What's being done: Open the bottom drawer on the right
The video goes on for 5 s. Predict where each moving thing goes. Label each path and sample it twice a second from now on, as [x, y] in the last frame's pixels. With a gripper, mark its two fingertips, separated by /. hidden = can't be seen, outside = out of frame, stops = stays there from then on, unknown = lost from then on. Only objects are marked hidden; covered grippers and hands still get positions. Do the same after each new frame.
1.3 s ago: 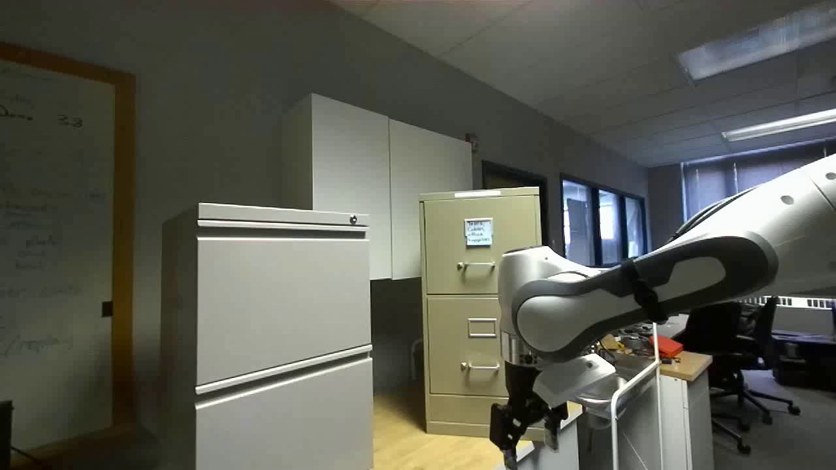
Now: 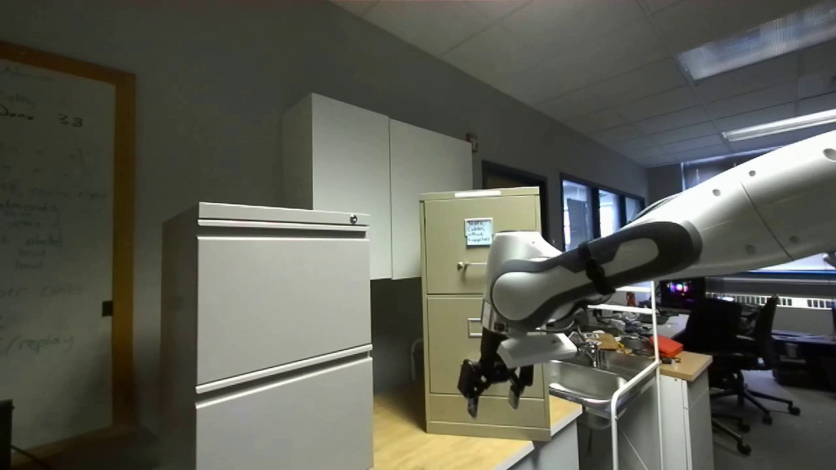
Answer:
gripper: [513, 404]/[476, 412] [482, 347]/[448, 341] [479, 332]/[450, 322] [486, 340]/[460, 326] [492, 347]/[467, 331] [490, 349]/[467, 333] [496, 355]/[473, 337] [536, 383]/[512, 363] [527, 379]/[504, 358] [514, 375]/[491, 354] [503, 365]/[480, 347]

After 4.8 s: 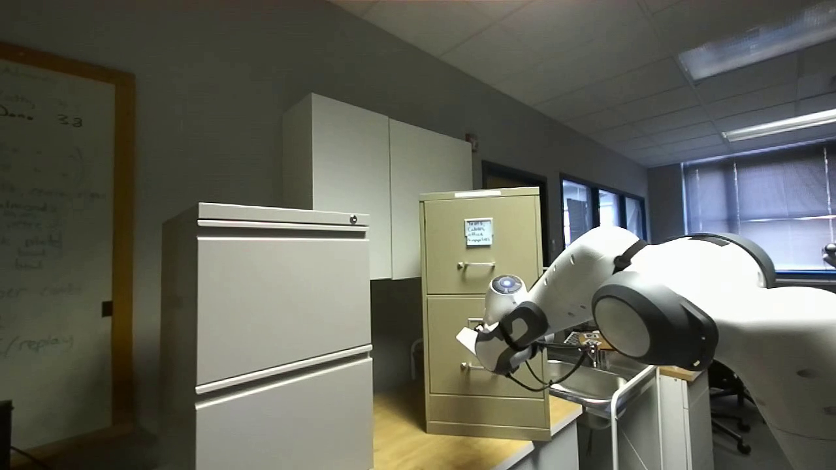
beige filing cabinet drawer with empty label holder: [485, 346] [485, 346] [485, 346] [485, 346] [485, 346] [485, 350] [485, 356] [483, 371] [483, 380] [483, 386] [482, 391]
gripper: [506, 370]/[483, 350] [504, 372]/[481, 355] [511, 386]/[488, 371] [499, 376]/[488, 370] [498, 375]/[488, 371] [498, 379]/[488, 374] [499, 388]/[487, 383] [500, 406]/[487, 400] [505, 429]/[488, 421] [513, 419]/[472, 410] [503, 375]/[458, 369]

